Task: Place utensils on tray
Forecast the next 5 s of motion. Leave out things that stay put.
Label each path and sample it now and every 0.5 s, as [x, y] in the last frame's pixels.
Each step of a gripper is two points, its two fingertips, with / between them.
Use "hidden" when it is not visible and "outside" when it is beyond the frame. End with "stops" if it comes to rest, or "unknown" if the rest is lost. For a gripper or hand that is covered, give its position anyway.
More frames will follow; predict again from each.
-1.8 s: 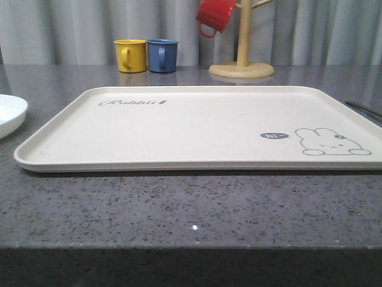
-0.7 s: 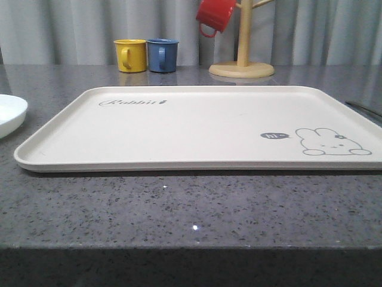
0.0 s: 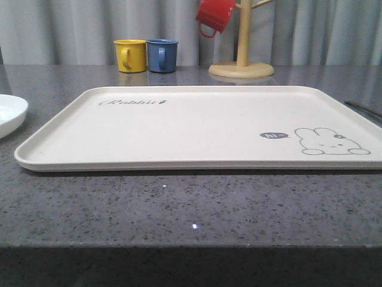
white round plate: [10, 114] [10, 114] [10, 114] [10, 114] [10, 114] [5, 112] [16, 77] [107, 67] [144, 98] [148, 115] [150, 121]
robot's left gripper: outside outside outside outside outside outside outside [160, 29]/[161, 29] [196, 96]/[197, 96] [197, 126]/[200, 127] [200, 92]/[230, 100]

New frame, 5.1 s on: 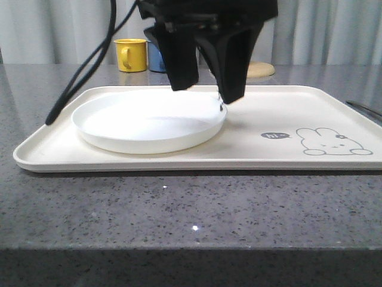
metal fork: [366, 109] [366, 109] [366, 109] [366, 109] [366, 109] [366, 109] [366, 109] [367, 109] [367, 109] [368, 108] [356, 92]
robot's left gripper: [197, 79]/[227, 87] outside outside outside outside outside outside outside stops

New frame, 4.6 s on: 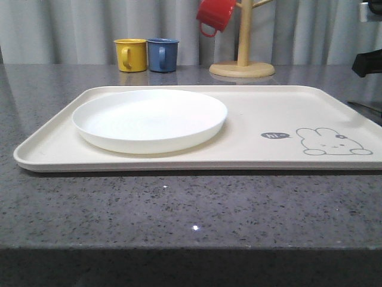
metal fork: [368, 108] [353, 87] [338, 67] [315, 74] [287, 102] [264, 125] stops
robot's right gripper: outside outside outside [251, 81]/[257, 82] [260, 96]/[265, 96] [256, 115]/[263, 116] [255, 88]/[291, 88] [313, 33]/[350, 31] outside outside outside

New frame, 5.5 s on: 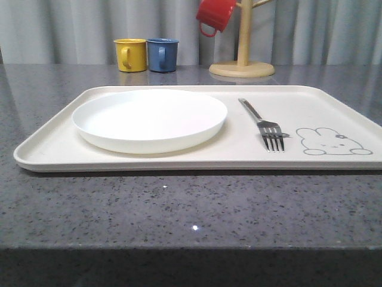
pair of metal chopsticks: hidden [335, 78] [317, 109] [303, 126] [300, 127] stops
robot's right gripper: outside outside [319, 114]/[332, 114] [303, 126]/[316, 127] [293, 123]/[317, 125] [317, 44]/[350, 41] outside outside outside outside outside

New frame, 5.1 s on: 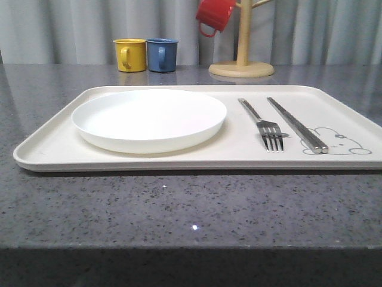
metal spoon: hidden [356, 55] [342, 115] [340, 124] [344, 126] stops
robot's right gripper: outside [335, 61]/[341, 61] [318, 99]/[324, 99] [318, 110]/[324, 110] [324, 110]/[330, 111] [318, 110]/[334, 111] [314, 27]/[332, 29] outside outside outside outside

